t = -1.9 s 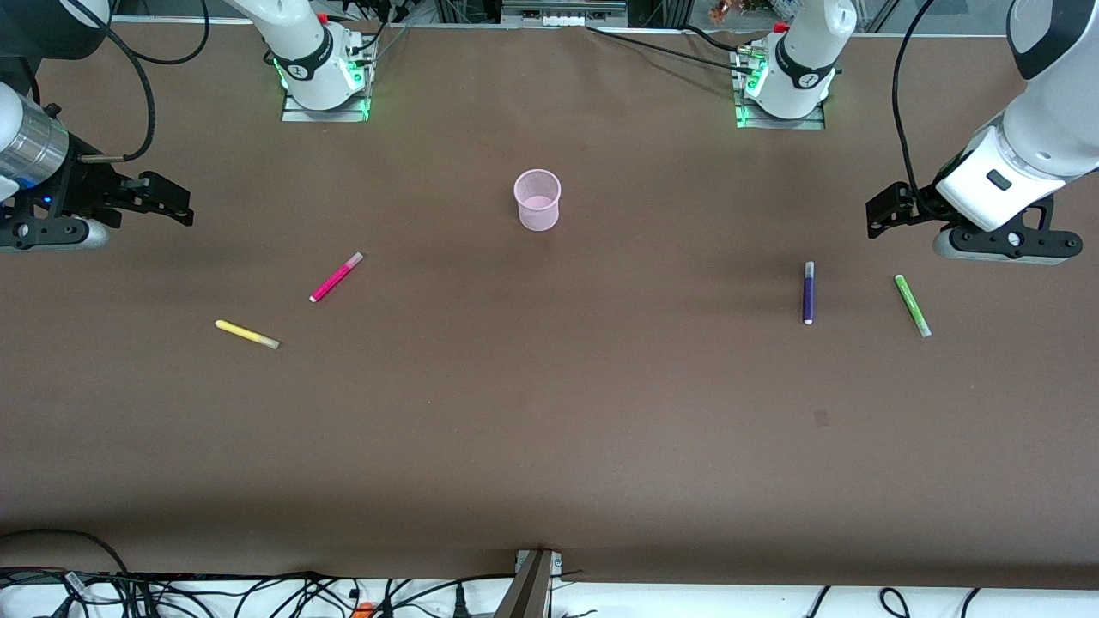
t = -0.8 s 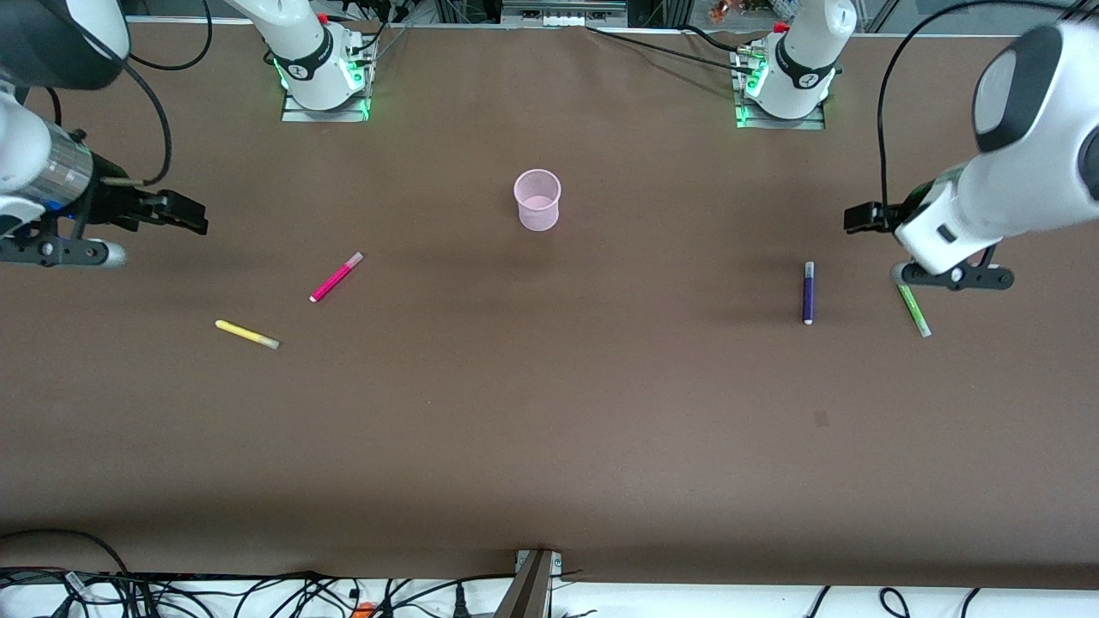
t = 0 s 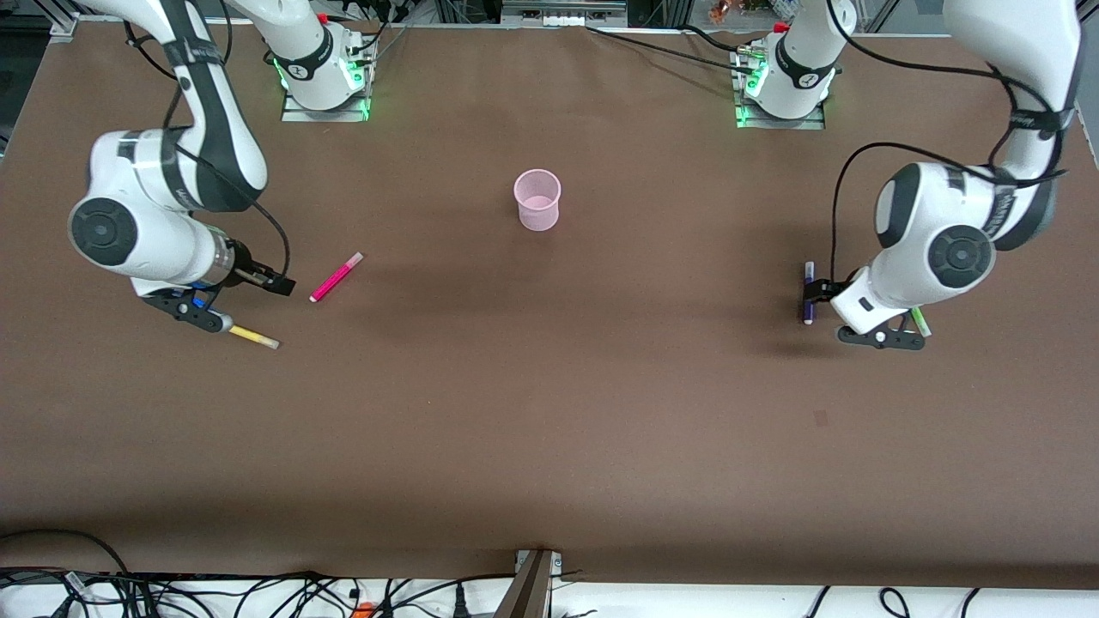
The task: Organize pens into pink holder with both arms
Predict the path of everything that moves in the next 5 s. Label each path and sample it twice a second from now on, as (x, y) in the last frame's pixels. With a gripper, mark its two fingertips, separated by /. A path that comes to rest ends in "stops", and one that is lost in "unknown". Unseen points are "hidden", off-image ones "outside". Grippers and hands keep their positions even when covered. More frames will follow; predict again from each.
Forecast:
pink pen: (337, 276) (337, 276) (337, 276) (337, 276) (337, 276) (325, 254) (313, 230) stops
purple pen: (809, 292) (809, 292) (809, 292) (809, 292) (796, 290) hidden hidden (535, 208) (520, 198) (524, 192) hidden
robot's left gripper: (814, 298)/(864, 303) (789, 301)/(834, 308) (797, 306)/(819, 310) (803, 308)/(811, 309) (789, 310)/(798, 313) (675, 250)/(682, 256) (560, 186)/(565, 195) (522, 210)/(524, 219) (504, 186)/(505, 195) (510, 177)/(510, 185) (507, 165)/(509, 193)
robot's right gripper: (243, 263)/(287, 284) (281, 272)/(319, 295) (298, 280)/(331, 305) (311, 287)/(335, 306) (318, 294)/(325, 299) (304, 275)/(311, 280) (286, 247)/(294, 253) stops

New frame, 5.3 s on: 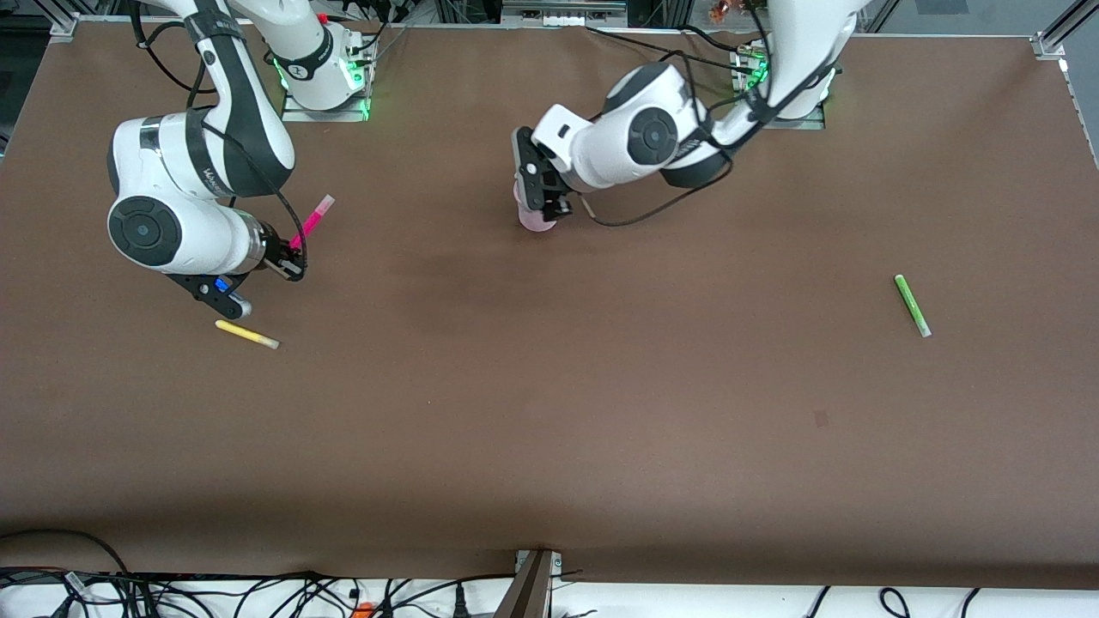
pink pen: (309, 223) (382, 213) (472, 196) (496, 205) (506, 207) (505, 204) (507, 201) (511, 197) (517, 195) stops
robot's left gripper: (529, 155)/(536, 204) (676, 190)/(696, 238) (786, 237)/(828, 276) (909, 249)/(972, 281) (929, 247)/(1006, 271) (946, 192)/(1027, 204) (947, 221)/(1024, 230) (954, 231)/(1031, 232) (951, 233)/(1028, 234) (943, 226)/(1019, 228) (933, 224)/(1009, 228)
robot's right gripper: (287, 247)/(295, 254) (345, 239)/(353, 247) (439, 211)/(445, 219) (475, 219)/(480, 227) (488, 215)/(492, 223) (481, 207)/(485, 215) (485, 204)/(489, 212) (489, 201)/(493, 209) (497, 197)/(501, 205) (501, 196)/(505, 204) (503, 194)/(511, 208)

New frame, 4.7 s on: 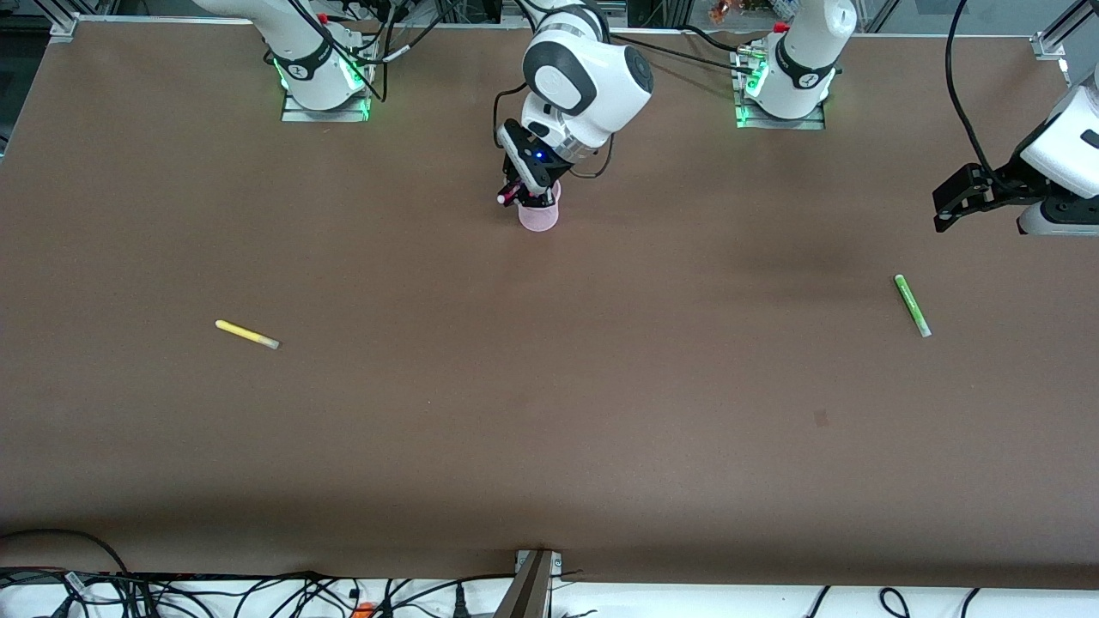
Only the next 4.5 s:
robot's right gripper: (503, 196)/(507, 204) (501, 188)/(516, 215) (452, 173)/(483, 217) (313, 171)/(368, 207) (183, 197)/(251, 209) (174, 236)/(240, 234) (157, 230)/(223, 229) (146, 238)/(210, 237) (144, 238)/(206, 238) unknown

